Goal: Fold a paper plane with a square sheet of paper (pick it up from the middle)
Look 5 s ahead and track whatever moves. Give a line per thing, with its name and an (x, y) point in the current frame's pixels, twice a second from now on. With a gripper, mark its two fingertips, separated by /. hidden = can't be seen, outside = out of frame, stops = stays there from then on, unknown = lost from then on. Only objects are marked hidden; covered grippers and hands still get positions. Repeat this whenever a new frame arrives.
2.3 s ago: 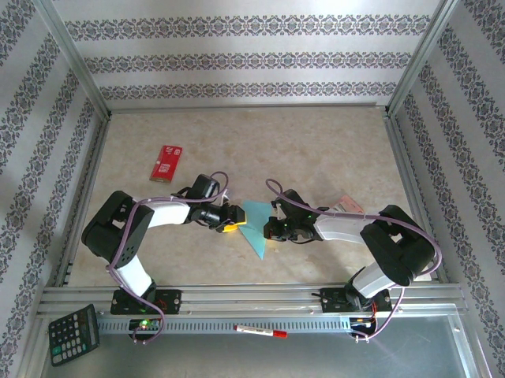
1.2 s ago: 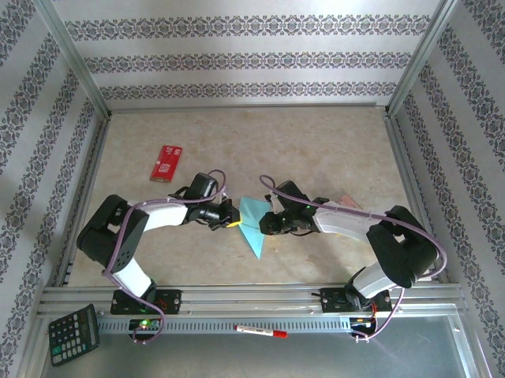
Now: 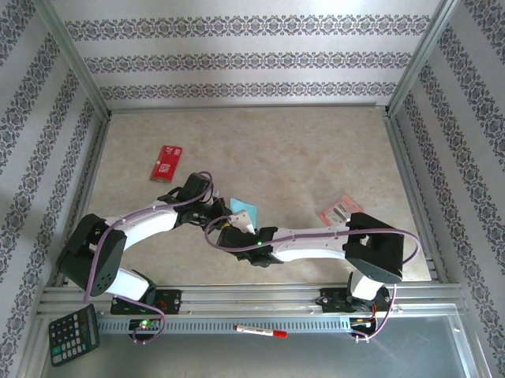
robot's right gripper: (240, 242)/(250, 237) (244, 240)/(253, 236) (245, 239)/(253, 236) stops

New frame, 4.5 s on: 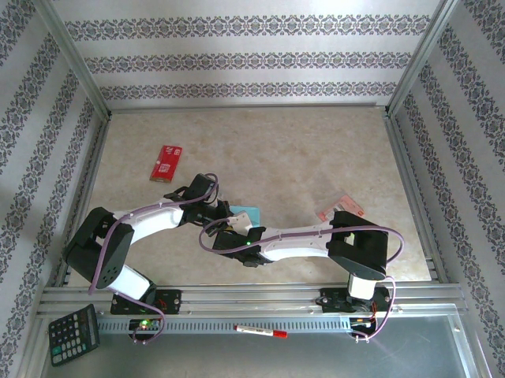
robot's left gripper: (237, 226)/(237, 226) (237, 228)/(237, 228) (237, 228)/(237, 228) (237, 229)/(237, 229) (237, 229)/(237, 229) (229, 221)/(235, 216) (227, 232)/(231, 229) (231, 231)/(234, 228) (235, 228)/(243, 223) (230, 216)/(241, 208) (237, 215)/(244, 210)
robot's right gripper: (249, 239)/(253, 237) (249, 239)/(252, 237) (248, 238)/(253, 236) (249, 238)/(252, 236) (251, 238)/(251, 238) (257, 235)/(257, 235) (257, 240)/(257, 240) (263, 237)/(263, 237) (264, 237)/(264, 237) (259, 238)/(259, 238) (259, 238)/(259, 238)

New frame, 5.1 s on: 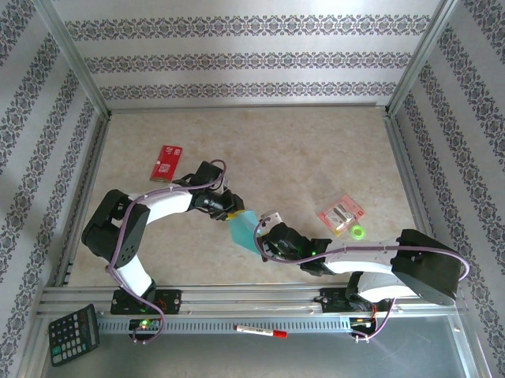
light blue folded paper: (248, 233) (247, 233) (248, 233) (253, 232) (257, 230) stops
robot's left gripper: (239, 214)/(244, 211) (240, 211)/(240, 211) (233, 213)/(239, 210) (224, 221)/(229, 218) (245, 226)/(246, 226) (246, 229)/(246, 229) (249, 222)/(250, 221) (247, 225)/(247, 225) stops

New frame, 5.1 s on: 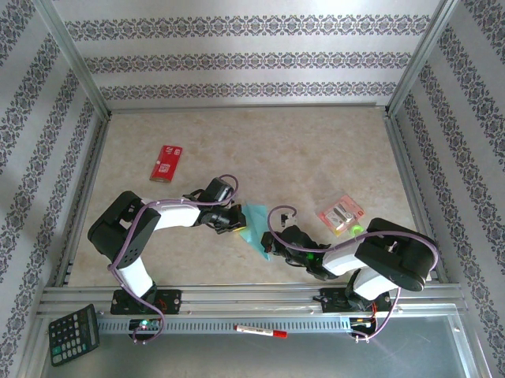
light blue folded paper: (255, 228) (255, 228) (253, 229) (251, 229) (249, 230) (248, 230) (245, 234) stops
robot's left gripper: (245, 226)/(245, 226) (244, 226)/(244, 226) (243, 226)/(243, 226) (239, 227)/(239, 227) (234, 227)/(240, 225) (235, 227)/(235, 226) (234, 233)/(234, 233) (235, 233)/(235, 233) (232, 232)/(232, 232) (229, 231)/(231, 230) (249, 225)/(250, 225)
robot's right gripper: (262, 237)/(262, 237) (262, 235)/(262, 235) (260, 239)/(260, 239) (259, 239)/(259, 239) (258, 239)/(258, 239) (256, 236)/(256, 236) (249, 242)/(249, 242) stops

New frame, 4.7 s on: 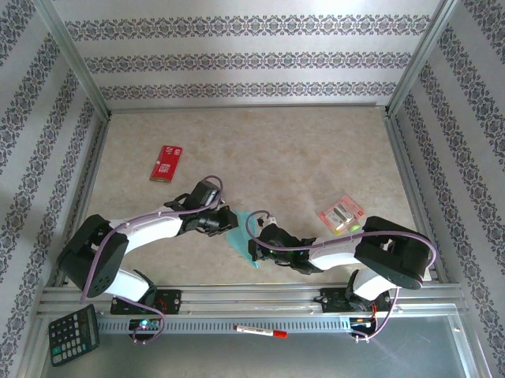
robot's left gripper: (236, 226)/(238, 226) (249, 227)/(250, 227) (248, 225)/(250, 224) (244, 221)/(248, 219) (247, 226)/(251, 224) (250, 223)/(253, 221) (245, 222)/(248, 221) stops

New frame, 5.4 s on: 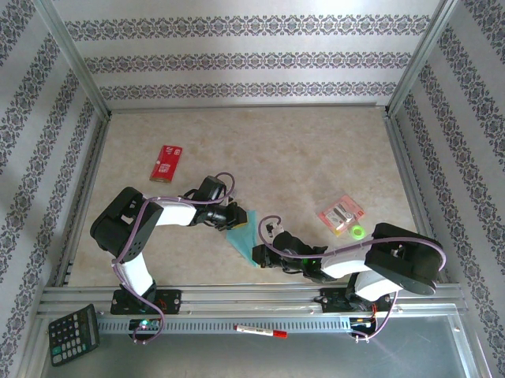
robot's right gripper: (252, 253)/(254, 253) (254, 253)/(255, 253) (258, 249)/(261, 249) (247, 252)/(249, 251) (250, 255)/(251, 255) (252, 257)/(253, 257) (253, 259)/(254, 259) (250, 256)/(251, 256) (251, 260)/(252, 260) (252, 263)/(252, 263) (257, 267)/(257, 267)

